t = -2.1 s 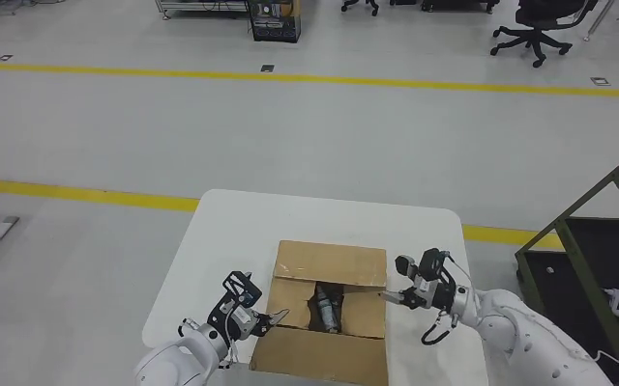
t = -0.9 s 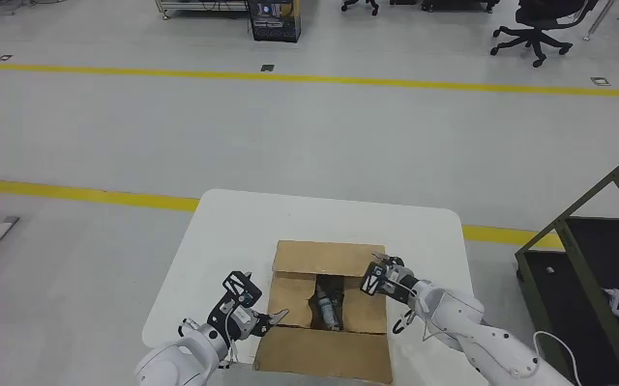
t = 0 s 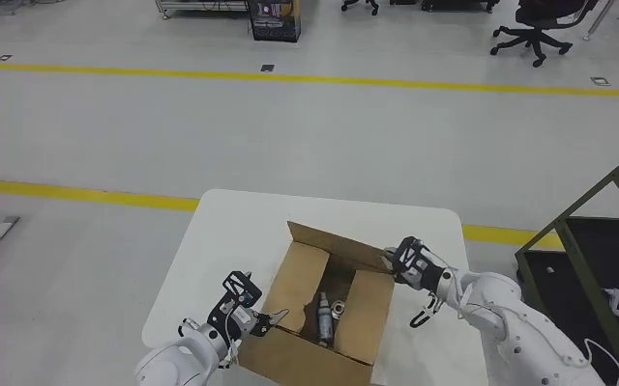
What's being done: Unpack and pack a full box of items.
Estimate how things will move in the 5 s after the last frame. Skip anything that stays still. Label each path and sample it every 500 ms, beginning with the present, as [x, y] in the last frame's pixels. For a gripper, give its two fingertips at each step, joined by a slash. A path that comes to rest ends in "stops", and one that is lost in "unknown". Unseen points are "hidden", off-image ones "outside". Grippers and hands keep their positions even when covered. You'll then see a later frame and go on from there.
cardboard box: [324, 303] [325, 302] [326, 299] [329, 296] [334, 294] stops
robot's right gripper: [380, 257]/[380, 256] [377, 253]/[391, 237] [378, 246]/[385, 240] [375, 250]/[381, 245] [374, 239]/[377, 236] [370, 237]/[371, 236] [367, 236]/[377, 225] [384, 211]/[397, 198] [378, 230]/[378, 230] [371, 233]/[371, 233] [372, 228]/[372, 228]

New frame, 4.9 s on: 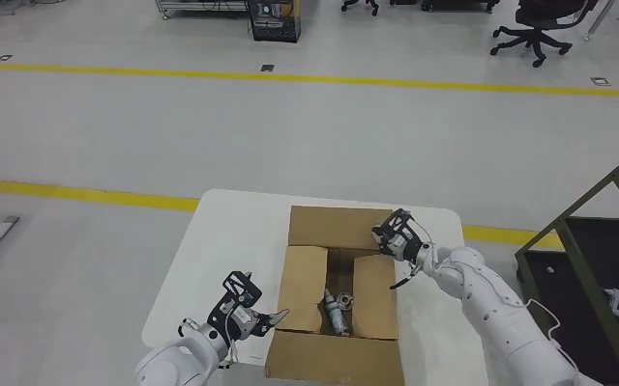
cardboard box: [337, 293] [337, 293] [337, 293] [314, 297] [313, 297] [313, 297] [313, 297] [313, 297] [310, 296] [316, 295] [324, 296]
robot's left gripper: [245, 273]/[289, 315] [245, 273]/[289, 314] [245, 273]/[289, 314] [248, 272]/[291, 316] [265, 269]/[307, 315] [289, 270]/[331, 317] [289, 266]/[325, 307] [276, 269]/[309, 307] [277, 270]/[300, 295] [283, 271]/[289, 277] [294, 271]/[295, 272]
robot's right gripper: [370, 234]/[371, 233] [413, 237]/[414, 237] [402, 279]/[402, 279] [371, 290]/[371, 290] [386, 274]/[386, 274] stops

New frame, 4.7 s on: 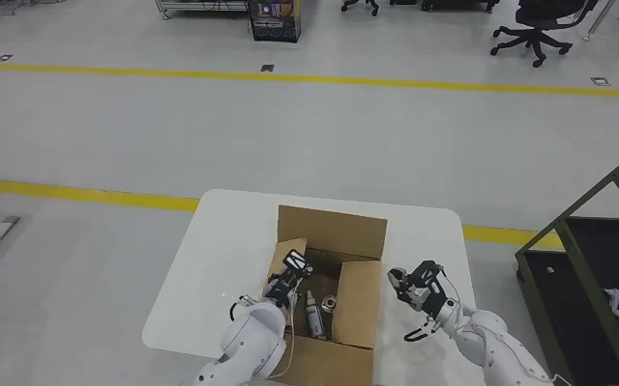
cardboard box: [322, 295] [324, 297] [327, 299] [327, 299] [327, 299] [326, 299] [322, 297] [327, 295] [332, 294] stops
robot's left gripper: [292, 271]/[294, 274] [295, 275]/[296, 276] [256, 264]/[299, 286] [290, 281]/[327, 330] [299, 275]/[331, 320] [289, 270]/[312, 295] [303, 278]/[304, 279] [296, 269]/[297, 269] [290, 267]/[291, 267] [283, 263]/[284, 263] [254, 263]/[284, 264]
robot's right gripper: [386, 274]/[387, 274] [387, 274]/[387, 274] [386, 273]/[386, 273] [386, 273]/[386, 272] [386, 274]/[387, 274] [386, 275]/[387, 274] [386, 275]/[386, 275] [388, 274]/[389, 273] [400, 267]/[400, 266] [376, 276]/[376, 276] [376, 273]/[376, 272]

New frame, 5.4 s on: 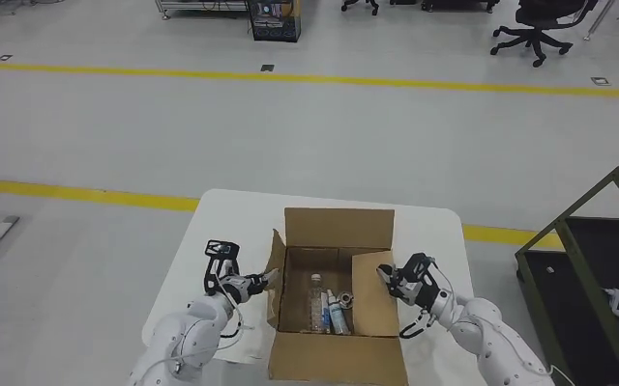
cardboard box: [335, 292] [331, 292] [329, 292] [329, 292] [331, 292] [323, 294] [307, 297] [296, 299] stops
robot's left gripper: [233, 265]/[279, 272] [214, 263]/[266, 276] [210, 272]/[260, 286] [211, 273]/[260, 287] [215, 256]/[269, 275] [262, 267]/[311, 304] [277, 273]/[324, 311] [277, 274]/[325, 312] [307, 288]/[348, 315] [308, 291]/[344, 308] [300, 298]/[332, 300]
robot's right gripper: [375, 270]/[376, 269] [377, 271]/[377, 270] [378, 271]/[379, 271] [381, 269]/[382, 269] [415, 265]/[416, 265] [385, 281]/[385, 280] [366, 291]/[367, 291] [357, 306]/[357, 306] [382, 289]/[382, 288] stops

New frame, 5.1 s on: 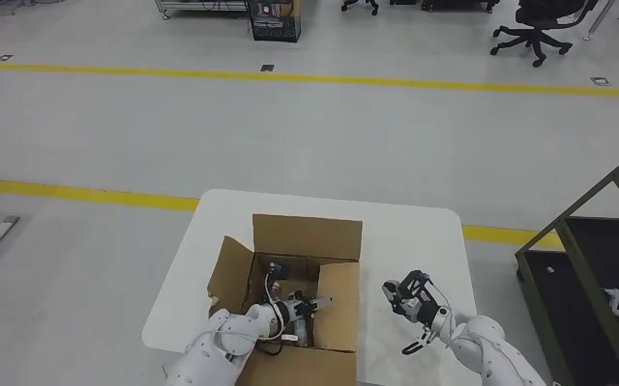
cardboard box: [295, 299] [295, 299] [303, 300] [308, 300] [310, 300] [314, 300] [316, 300] [316, 300] [313, 302] [320, 298] [328, 291]
robot's left gripper: [300, 299]/[332, 300] [308, 303]/[336, 300] [323, 302]/[342, 296] [342, 298]/[358, 296] [368, 313]/[386, 317] [385, 331]/[412, 344] [386, 334]/[414, 349] [383, 332]/[412, 347] [384, 333]/[413, 348] [377, 315]/[404, 327] [346, 294]/[375, 299]
robot's right gripper: [381, 288]/[381, 288] [376, 291]/[376, 290] [375, 287]/[375, 287] [375, 286]/[375, 286] [392, 280]/[402, 271] [419, 291]/[436, 273] [429, 285]/[443, 273] [434, 279]/[424, 280] [404, 281]/[404, 281] [407, 272]/[407, 272] [417, 260]/[417, 260]

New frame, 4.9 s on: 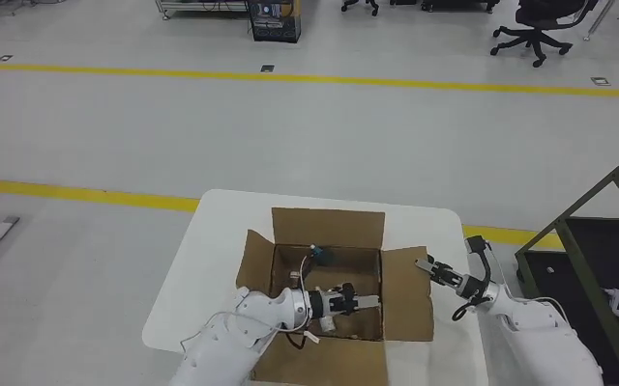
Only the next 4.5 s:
cardboard box: [327, 292] [333, 289] [336, 288] [336, 288] [336, 288] [336, 287] [337, 284] [339, 282] [340, 279] [341, 277]
robot's left gripper: [352, 294]/[380, 301] [338, 292]/[370, 298] [338, 292]/[370, 298] [331, 292]/[368, 304] [309, 278]/[353, 299] [312, 281]/[356, 301] [300, 278]/[346, 292] stops
robot's right gripper: [415, 261]/[415, 261] [421, 257]/[421, 257] [426, 256]/[426, 259] [451, 251]/[463, 244] [452, 248]/[452, 248] [452, 248]/[452, 247] [459, 244]/[459, 244] stops

